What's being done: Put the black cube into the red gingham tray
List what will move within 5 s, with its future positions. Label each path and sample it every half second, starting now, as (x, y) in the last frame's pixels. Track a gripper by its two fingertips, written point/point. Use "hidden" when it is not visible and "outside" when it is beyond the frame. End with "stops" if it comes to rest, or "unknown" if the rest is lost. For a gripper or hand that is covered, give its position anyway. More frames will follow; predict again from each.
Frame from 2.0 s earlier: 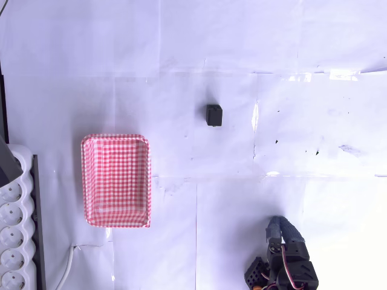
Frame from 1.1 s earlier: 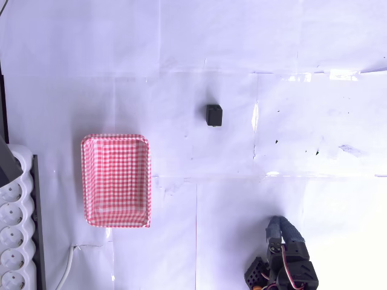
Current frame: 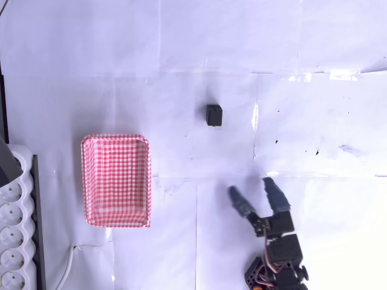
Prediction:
black cube: (214, 115) (214, 115) (214, 115) (214, 115) (214, 115) (214, 115) (214, 115) (214, 115) (214, 115) (214, 115) (195, 133)
robot gripper: (231, 187)/(267, 178) (215, 193)/(258, 172) (205, 169)/(249, 147) (199, 151)/(242, 129) (192, 146)/(238, 118) (187, 138)/(235, 108) (186, 133)/(233, 102) (183, 126)/(229, 96) (180, 124)/(225, 95) (183, 118)/(224, 95) (171, 134)/(204, 117)

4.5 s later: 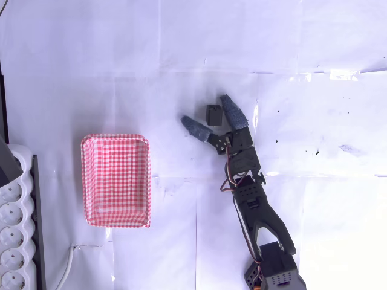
black cube: (214, 115) (195, 133) (176, 150) (144, 180) (120, 193) (118, 185) (121, 182) stops
robot gripper: (183, 118)/(224, 95) (171, 134)/(204, 117) (159, 151)/(184, 138) (131, 181)/(151, 169) (110, 195)/(129, 181) (105, 200)/(128, 177) (123, 222)/(147, 198) (225, 214)/(240, 206) (278, 209)/(285, 209) (275, 216)/(281, 216) (275, 216)/(281, 216)

